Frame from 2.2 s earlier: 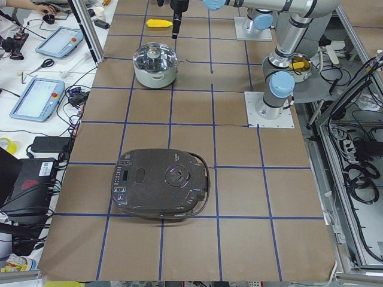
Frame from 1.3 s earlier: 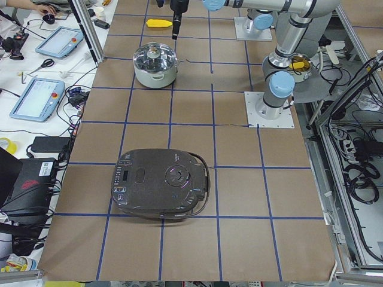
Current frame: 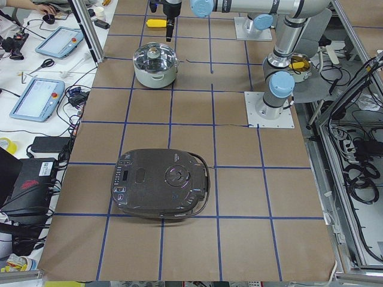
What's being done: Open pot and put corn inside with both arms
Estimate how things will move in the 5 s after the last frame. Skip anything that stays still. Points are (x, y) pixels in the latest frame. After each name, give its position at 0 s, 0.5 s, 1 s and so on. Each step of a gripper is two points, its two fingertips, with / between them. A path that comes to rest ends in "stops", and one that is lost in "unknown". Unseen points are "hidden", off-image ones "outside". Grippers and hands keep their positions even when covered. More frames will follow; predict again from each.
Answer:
glass pot lid: (154, 57) (154, 57) (154, 57) (154, 57) (154, 57) (154, 57) (154, 56) (153, 55) (151, 67) (149, 85) (151, 102)
right gripper: (168, 42)/(171, 36) (162, 44)/(164, 39) (156, 47)/(157, 41) (152, 50)/(153, 44) (152, 52)/(153, 46) (152, 54)/(153, 49) (151, 53)/(152, 48) (150, 51)/(151, 47) (148, 64)/(148, 59) (145, 82)/(145, 77) (147, 99)/(147, 93)

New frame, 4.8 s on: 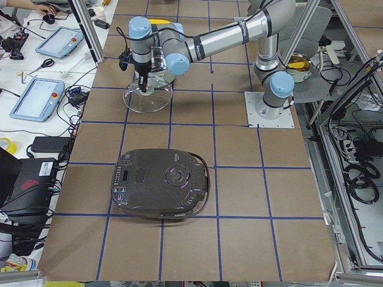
glass pot lid: (147, 95) (155, 110) (162, 124) stops
yellow corn cob: (159, 23) (159, 23) (159, 23) (159, 23) (159, 23) (159, 23) (159, 23) (158, 22) (154, 17) (153, 24) (155, 37)
left gripper: outside outside outside outside (156, 8)/(157, 3) (157, 12)/(157, 7) (158, 21)/(158, 15) (158, 26)/(158, 21) (154, 21)/(154, 17) (151, 27)/(152, 23) (154, 40)/(154, 36)
right gripper: (144, 92)/(144, 87) (151, 108)/(152, 102) (159, 123)/(159, 117) (159, 123)/(160, 115) (160, 123)/(161, 114) (162, 107)/(163, 98) (166, 75)/(167, 68) (169, 51)/(171, 44) (171, 45)/(174, 39) stops

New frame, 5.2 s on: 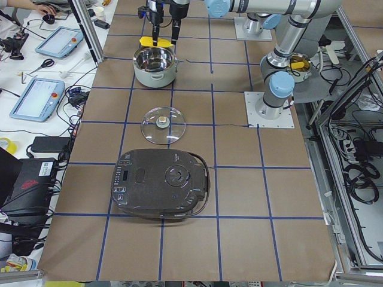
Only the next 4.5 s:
yellow corn cob: (156, 42) (155, 50) (155, 59) (154, 63) (154, 65) stops
left gripper: (155, 46)/(156, 42) (154, 49)/(155, 44) (153, 52)/(154, 46) (153, 54)/(153, 47) outside outside outside outside outside outside

